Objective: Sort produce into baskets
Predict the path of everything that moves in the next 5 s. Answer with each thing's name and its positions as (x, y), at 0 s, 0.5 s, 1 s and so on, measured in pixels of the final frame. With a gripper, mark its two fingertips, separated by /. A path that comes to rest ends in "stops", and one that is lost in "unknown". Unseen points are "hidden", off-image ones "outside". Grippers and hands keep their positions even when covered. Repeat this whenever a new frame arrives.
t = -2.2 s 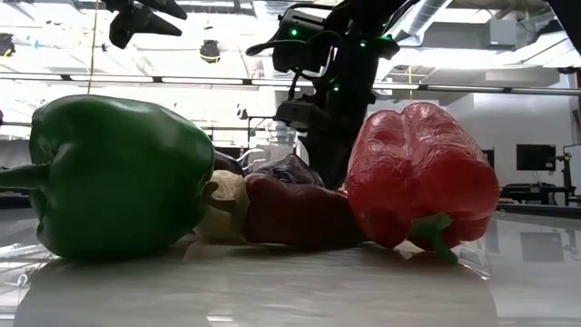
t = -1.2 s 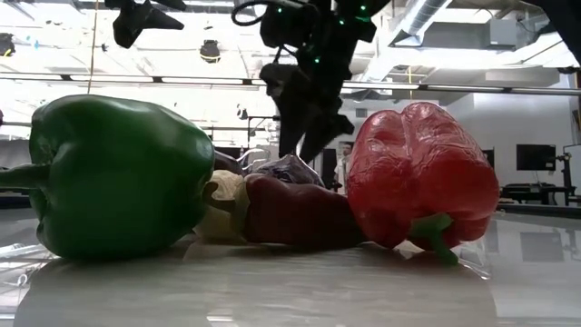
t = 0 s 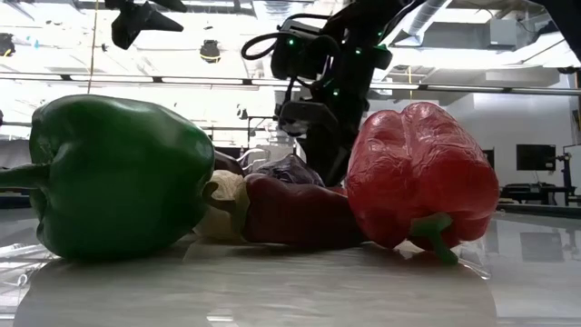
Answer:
orange carrot: (327, 199) (324, 194) (304, 161) (308, 107) (360, 105) hidden hidden hidden hidden hidden hidden
robot's left gripper: (183, 29)/(187, 14) (184, 28)/(188, 11) (190, 15)/outside (190, 16)/outside (190, 14)/outside (188, 19)/(191, 2) (181, 35)/(185, 19) (188, 88)/(189, 70) (195, 165)/(207, 153) (200, 201)/(228, 186) (205, 203)/(226, 193)
robot's right gripper: (311, 201)/(318, 203) (316, 195)/(322, 198) (293, 156)/(299, 160) (304, 100)/(309, 105) (367, 100)/(373, 101) (392, 133)/(403, 133) (309, 86)/(321, 99) (337, 93)/(352, 107) (328, 81)/(344, 95) (326, 77)/(340, 92) (324, 77)/(339, 91)

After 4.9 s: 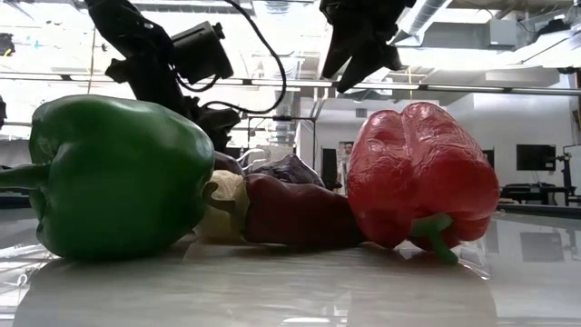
robot's left gripper: (202, 208)/(225, 198) (213, 190)/(222, 186) (215, 166)/(228, 156) (217, 183)/(234, 172) (214, 214)/(231, 205) (220, 211)/(235, 204) (233, 195)/(239, 189) (221, 107)/(226, 102) (188, 159)/(196, 155) (181, 146)/(198, 137) (184, 119)/(199, 104)
robot's right gripper: (325, 77)/(339, 91) (322, 77)/(337, 91) (320, 79)/(336, 92) (322, 82)/(339, 94) (324, 78)/(344, 93) (339, 87)/(357, 102) (340, 90)/(356, 104) (339, 65)/(354, 82) (322, 56)/(333, 71) (320, 49)/(328, 61) (304, 27)/(312, 42)

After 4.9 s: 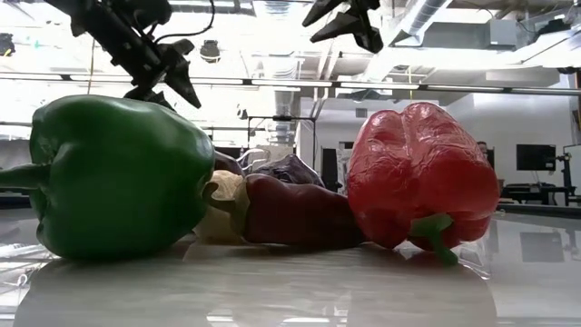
yellow lemon: hidden hidden hidden hidden hidden hidden (305, 82) (277, 100) (242, 123) hidden hidden
green bell pepper: (118, 177) (118, 177) (118, 177) (118, 177) (116, 177) (110, 177) (105, 176) stops
dark purple wrinkled vegetable: (287, 193) (287, 193) (287, 193) (287, 193) (289, 193) (293, 195) (297, 197) stops
robot's left gripper: (183, 122)/(199, 108) (191, 113)/(206, 98) (206, 84)/(205, 56) (193, 41)/(191, 8) (177, 36)/(176, 2) (177, 46)/(183, 18) (181, 45)/(191, 20) (182, 39)/(194, 18) (186, 37)/(196, 12) (173, 75)/(179, 45) (163, 144)/(159, 123)
robot's right gripper: (304, 26)/(311, 41) (314, 55)/(321, 69) (313, 82)/(312, 117) (219, 99)/(238, 127) (189, 183)/(215, 194) (218, 198)/(229, 201) (282, 85)/(291, 95) (320, 89)/(330, 96) (228, 106)/(242, 115) (239, 120)/(256, 136) (279, 43)/(293, 58)

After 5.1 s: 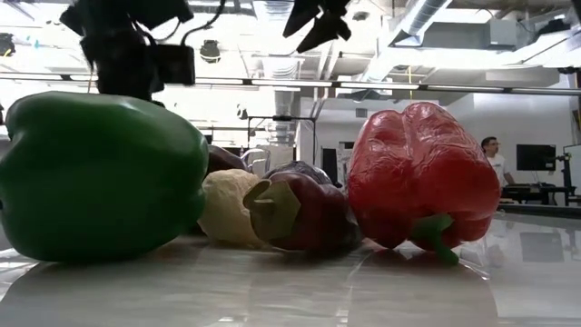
robot's left gripper: (163, 160)/(157, 144) (184, 189)/(170, 182) (166, 194)/(158, 192) (155, 207)/(137, 204) (167, 203)/(154, 202) (162, 203)/(158, 202) (212, 120)/(213, 120) (199, 127)/(207, 127) (209, 106)/(212, 83) (195, 104)/(181, 71) (251, 107)/(226, 58)
robot's right gripper: (284, 39)/(299, 53) (285, 41)/(300, 55) (285, 40)/(299, 54) (284, 39)/(298, 53) (284, 39)/(298, 53) (283, 38)/(298, 53) (285, 40)/(301, 55) (295, 31)/(312, 46) (300, 34)/(319, 48) (299, 44)/(320, 57) (363, 14)/(378, 25)

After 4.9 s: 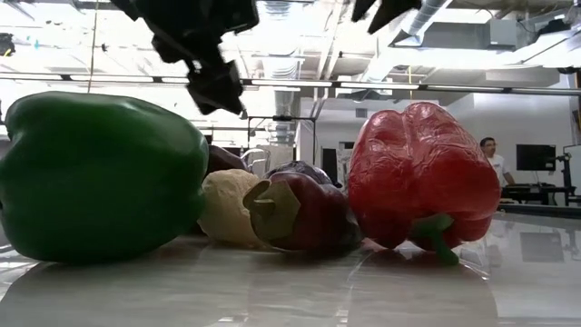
dark maroon fruit: (209, 184) (209, 184) (206, 185) (198, 182) (212, 154) (224, 115) (246, 73) (229, 120) (212, 161) hidden hidden
dark purple wrinkled vegetable: (298, 197) (298, 197) (302, 197) (318, 199) stops
robot's left gripper: (238, 108)/(221, 67) (265, 147)/(220, 102) (257, 169)/(206, 147) (234, 220)/(180, 210) (233, 191)/(210, 187) (241, 126)/(246, 120) (269, 75)/(271, 51) (220, 140)/(234, 126) (216, 136)/(233, 121) (211, 96)/(199, 63) (140, 154)/(103, 133)
robot's right gripper: (351, 23)/(368, 34) (388, 2)/(403, 13) outside/(403, 9) outside/(403, 8) outside/(399, 5) outside/(398, 2) outside outside outside/(365, 8) outside/(369, 2) outside/(370, 1)

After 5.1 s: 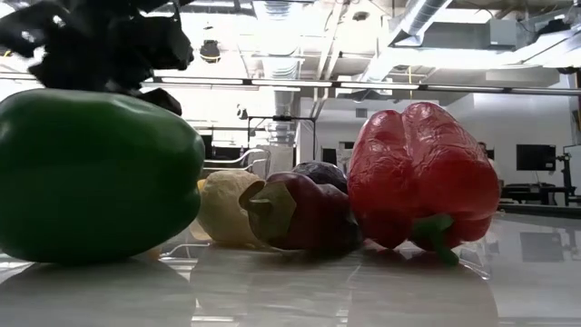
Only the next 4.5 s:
robot's left gripper: (143, 163)/(104, 148) (145, 192)/(102, 190) (141, 192)/(121, 192) (200, 109)/(203, 114) (197, 146)/(205, 148) (220, 68)/(227, 50) (166, 2)/outside outside (152, 6)/outside (153, 7)/outside
robot's right gripper: outside outside outside outside outside/(336, 8) outside/(322, 26) (225, 69)/(245, 98) (243, 104)/(251, 123) (247, 154)/(249, 163) (252, 175)/(247, 179)

